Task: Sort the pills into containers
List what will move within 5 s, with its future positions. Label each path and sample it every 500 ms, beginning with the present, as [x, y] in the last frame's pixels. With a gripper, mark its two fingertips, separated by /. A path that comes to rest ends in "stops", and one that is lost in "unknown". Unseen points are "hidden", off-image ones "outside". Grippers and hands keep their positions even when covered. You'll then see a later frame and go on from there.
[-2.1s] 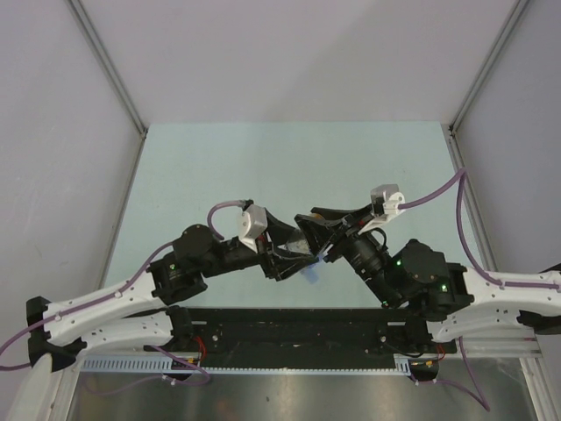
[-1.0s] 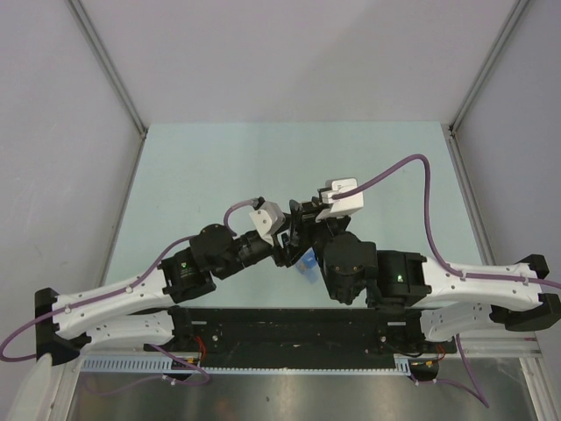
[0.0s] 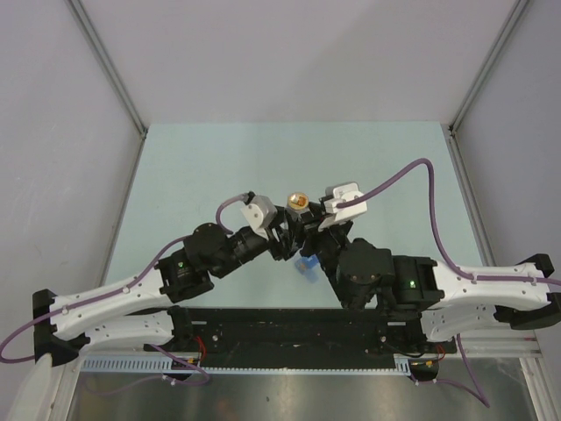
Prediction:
clear pill bottle with gold lid: [297, 213] [290, 204] [282, 195] [276, 224] [287, 270] [288, 275] [288, 278] [288, 280] [287, 271] [282, 241] [277, 220]
robot's left gripper: [302, 210]/[315, 226] [293, 199]/[307, 213] [289, 195]/[304, 208] [291, 225]/[298, 244] [304, 273]/[300, 297] [308, 282]/[301, 307] [308, 281]/[301, 306] [307, 282]/[300, 307] [304, 271]/[301, 296] [291, 238]/[298, 259] [281, 217]/[294, 234]
robot's right gripper: [286, 210]/[307, 204] [284, 217]/[306, 209] [275, 247]/[296, 232] [315, 250]/[331, 227] [316, 301]/[319, 264] [296, 280]/[303, 244] [287, 283]/[289, 251] [280, 282]/[281, 260] [279, 272]/[282, 252] [268, 233]/[279, 219] [258, 228]/[288, 201]

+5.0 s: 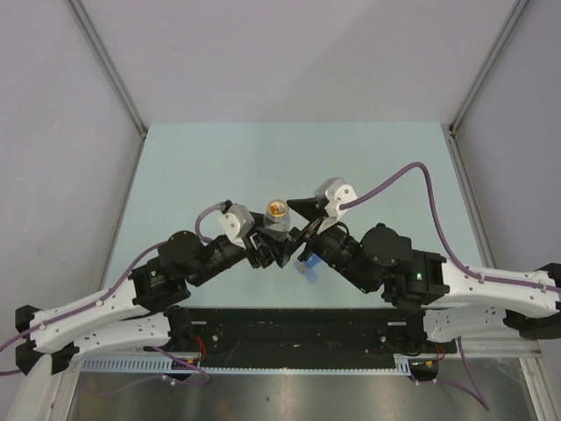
clear pill bottle with gold lid: [277, 219] [281, 246] [288, 271] [290, 275] [290, 275] [289, 278] [287, 255] [284, 242] [282, 239] stops
robot's left gripper: [282, 218]/[295, 235] [281, 223]/[291, 241] [303, 270]/[301, 294] [305, 276]/[301, 300] [305, 276]/[301, 300] [305, 277]/[300, 302] [302, 261]/[302, 285] [295, 227]/[305, 245] [286, 222]/[296, 240] [288, 231]/[297, 251] [295, 232]/[304, 252]
robot's right gripper: [258, 227]/[287, 201] [296, 238]/[319, 200] [297, 276]/[310, 228] [283, 288]/[290, 247] [283, 289]/[287, 254] [282, 280]/[285, 258] [276, 261]/[283, 242] [270, 220]/[284, 208] [276, 226]/[302, 198] [278, 242]/[301, 214] [269, 238]/[294, 219]

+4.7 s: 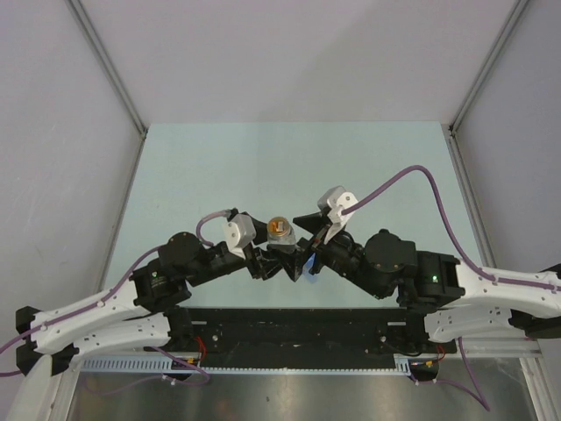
clear pill bottle with gold lid: [280, 236] [286, 237] [292, 239] [292, 238] [294, 237] [300, 236] [323, 236] [347, 237] stops
robot's left gripper: [292, 232]/[301, 251] [296, 231]/[306, 249] [295, 233]/[305, 250] [295, 233]/[305, 251] [297, 230]/[307, 248] [290, 219]/[309, 249] [281, 225]/[299, 258] [274, 234]/[291, 265] [269, 237]/[287, 266] [265, 237]/[283, 265] [263, 229]/[288, 246]
robot's right gripper: [269, 244]/[293, 219] [274, 234]/[296, 220] [279, 237]/[297, 228] [280, 237]/[297, 228] [282, 235]/[299, 226] [281, 237]/[298, 227] [297, 217]/[316, 210] [349, 225]/[366, 224] [341, 224]/[357, 224] [334, 227]/[360, 227] [339, 210]/[369, 210]

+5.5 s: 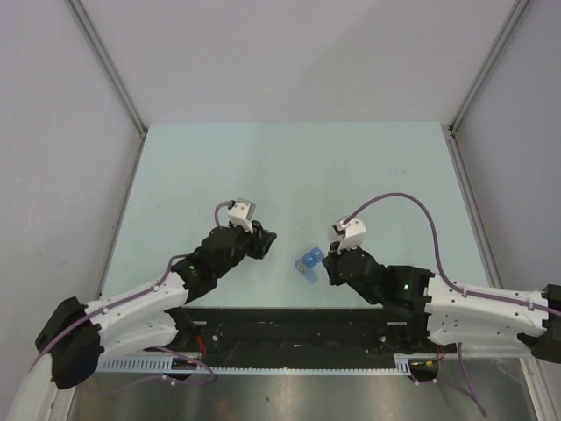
blue pill organizer: [309, 262] [309, 262] [310, 262] [310, 262] [309, 261] [309, 261] [308, 261] [307, 262] [299, 266] stops
robot's left gripper: [269, 232]/[275, 234] [289, 247]/[289, 247] [292, 253]/[292, 253] [299, 264]/[299, 264] [299, 273]/[299, 273] [307, 278]/[307, 278] [302, 281]/[302, 281] [285, 279]/[285, 279] [276, 278]/[276, 278] [275, 277]/[275, 277] [285, 261]/[286, 262]
robot's right gripper: [324, 259]/[324, 259] [334, 257]/[334, 257] [328, 263]/[328, 263] [322, 258]/[322, 258] [317, 255]/[317, 255] [315, 257]/[315, 257] [315, 256]/[315, 256] [313, 248]/[313, 248] [300, 259]/[300, 259] [301, 249]/[301, 249] [324, 247]/[324, 247]

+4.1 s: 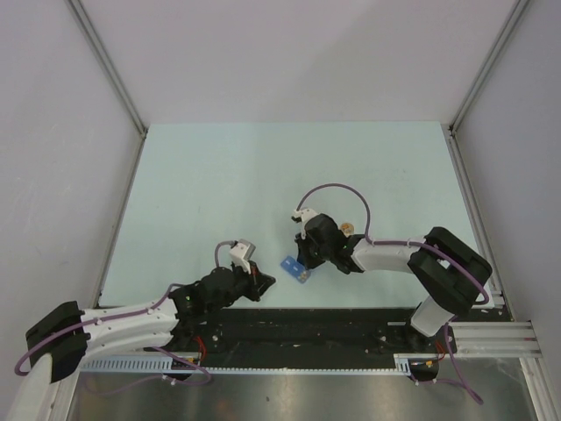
clear pill bottle with gold lid: [345, 235] [345, 235] [345, 235] [345, 235] [344, 234] [343, 233] [340, 221] stops
robot's left gripper: [275, 278]/[275, 278] [279, 272]/[279, 272] [287, 261]/[287, 262] [293, 263]/[293, 263] [294, 264]/[294, 264] [295, 263]/[295, 263] [296, 263]/[296, 263] [296, 264]/[296, 264] stops
robot's right gripper: [298, 260]/[298, 260] [304, 240]/[304, 240] [330, 249]/[330, 249] [340, 257]/[340, 257] [349, 253]/[349, 253] [347, 250]/[347, 250] [339, 236]/[339, 236] [335, 241]/[335, 241] [330, 256]/[330, 256] [317, 260]/[317, 260] [316, 262]/[316, 262]

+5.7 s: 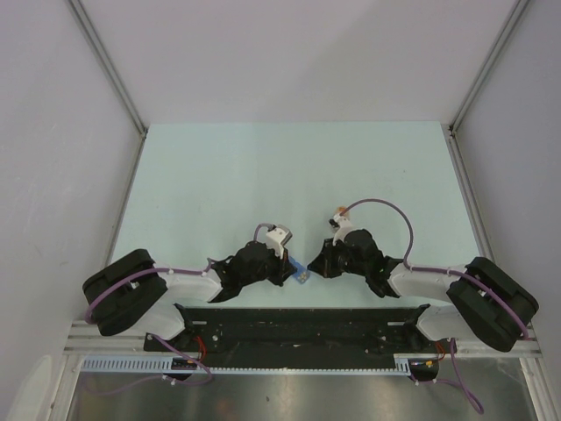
robot's left gripper: [296, 268]/[296, 268] [296, 268]/[296, 268] [296, 269]/[296, 269] [296, 269]/[296, 269] [296, 269]/[296, 269] [296, 269]/[296, 269] [296, 269]/[296, 269] [294, 267]/[295, 268] [290, 263]/[293, 265] stops
robot's right gripper: [308, 266]/[308, 266] [303, 274]/[303, 274] [305, 272]/[305, 272] [315, 261]/[315, 261] [307, 258]/[307, 258] [299, 259]/[299, 259] [301, 257]/[301, 257] [307, 249]/[307, 249] [309, 249]/[309, 249] [314, 249]/[314, 249] [313, 254]/[313, 254]

